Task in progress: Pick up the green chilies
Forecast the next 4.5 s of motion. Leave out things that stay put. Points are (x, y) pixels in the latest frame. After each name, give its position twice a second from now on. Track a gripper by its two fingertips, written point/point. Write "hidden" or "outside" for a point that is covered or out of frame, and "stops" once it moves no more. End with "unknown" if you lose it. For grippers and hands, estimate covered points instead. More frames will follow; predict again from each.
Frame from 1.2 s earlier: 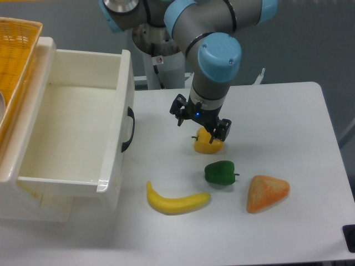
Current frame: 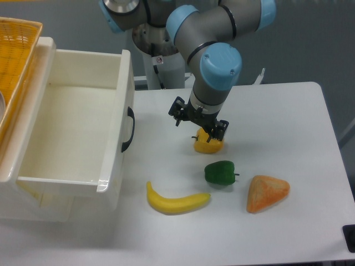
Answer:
green pepper: (220, 173) (220, 173) (220, 173) (220, 173) (220, 173) (220, 173) (220, 173) (220, 173) (222, 174) (219, 159)
gripper: (206, 139)/(178, 124) (211, 148)/(182, 136) (217, 154)/(191, 137) (223, 166)/(202, 145) (225, 177)/(208, 153) (230, 184)/(214, 159) (229, 185)/(214, 160) (228, 184)/(215, 162) (227, 181)/(218, 167) (229, 168)/(218, 154)

